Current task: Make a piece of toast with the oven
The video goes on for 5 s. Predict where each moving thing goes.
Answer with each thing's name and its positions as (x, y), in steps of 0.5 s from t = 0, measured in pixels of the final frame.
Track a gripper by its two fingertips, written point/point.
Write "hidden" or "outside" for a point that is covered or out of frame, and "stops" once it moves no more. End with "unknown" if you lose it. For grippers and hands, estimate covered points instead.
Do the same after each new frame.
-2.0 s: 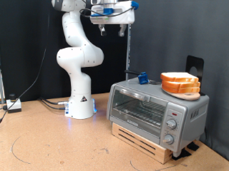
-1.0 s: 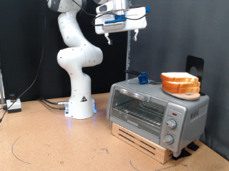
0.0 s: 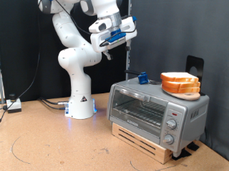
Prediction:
glass toaster oven door: (137, 113) (137, 113) (137, 113) (137, 113) (137, 113) (137, 113) (136, 113) (135, 114) (133, 118) (130, 122) (128, 125)
gripper: (112, 58)/(127, 51) (112, 65)/(128, 58) (111, 71)/(127, 64) (113, 77)/(130, 70) (114, 80)/(128, 72) (110, 87)/(124, 80) (109, 95)/(124, 89) (105, 97)/(121, 91) (91, 104)/(109, 99) (82, 115)/(101, 110) (78, 119)/(97, 115)

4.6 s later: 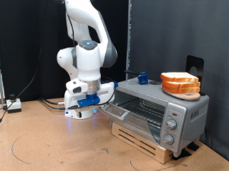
glass toaster oven door: (130, 123) (127, 126) (120, 139) (119, 140) (119, 142) stops
gripper: (81, 116)/(100, 112) (77, 120)/(96, 116) (69, 127)/(89, 125) (67, 134)/(87, 132) (73, 131)/(93, 125) (80, 114)/(97, 102) (83, 104)/(99, 91) (105, 90)/(113, 76) (117, 75)/(119, 63) (124, 65)/(121, 55) (129, 54)/(124, 46)

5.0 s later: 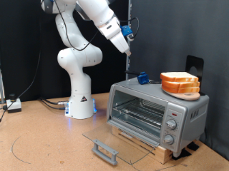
gripper: (129, 54)/(124, 46) (134, 52)/(129, 46) (139, 58)/(136, 52) (141, 64)/(139, 59) (141, 67)/(138, 62) (140, 74)/(137, 69) (144, 78)/(140, 72) (148, 79)/(143, 74) (147, 79)/(144, 75) stops

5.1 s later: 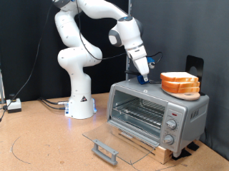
gripper: (146, 80)/(142, 75) (144, 80)/(142, 77) (144, 80)/(142, 77) (143, 80)/(141, 77) (143, 80)/(139, 76) (142, 80)/(139, 75) (141, 79)/(139, 77) (140, 80)/(138, 77) (141, 80)/(138, 76) (142, 82)/(139, 77) (144, 83)/(140, 78)

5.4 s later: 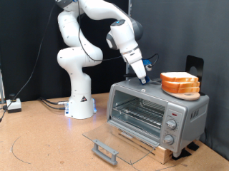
spatula with blue grip block: (144, 78) (145, 78) (145, 78) (145, 79) (145, 79) (145, 79) (146, 78) (146, 78) (146, 73) (147, 69) (145, 65)
gripper: (144, 83)/(141, 78) (144, 81)/(142, 79) (144, 81)/(142, 79) (145, 82)/(142, 78) (146, 81)/(143, 77) (147, 81)/(144, 76) (146, 81)/(143, 77) (146, 80)/(144, 78) (147, 78)/(146, 76) (149, 71)/(147, 68) (144, 67)/(142, 64)

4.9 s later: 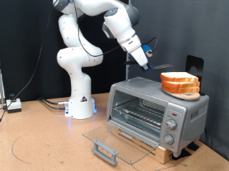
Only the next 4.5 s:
spatula with blue grip block: (147, 66) (137, 63) (126, 63) (119, 63) (117, 66) (119, 70) (125, 70) (132, 71) (134, 69) (134, 69)
gripper: (146, 68)/(144, 65) (134, 65)/(133, 63) (122, 66)/(123, 63) (117, 65)/(118, 63) (113, 67)/(114, 64) (116, 74)/(117, 70) (124, 75)/(125, 72) (129, 73)/(129, 70) (132, 72)/(132, 69) (132, 72)/(132, 69)

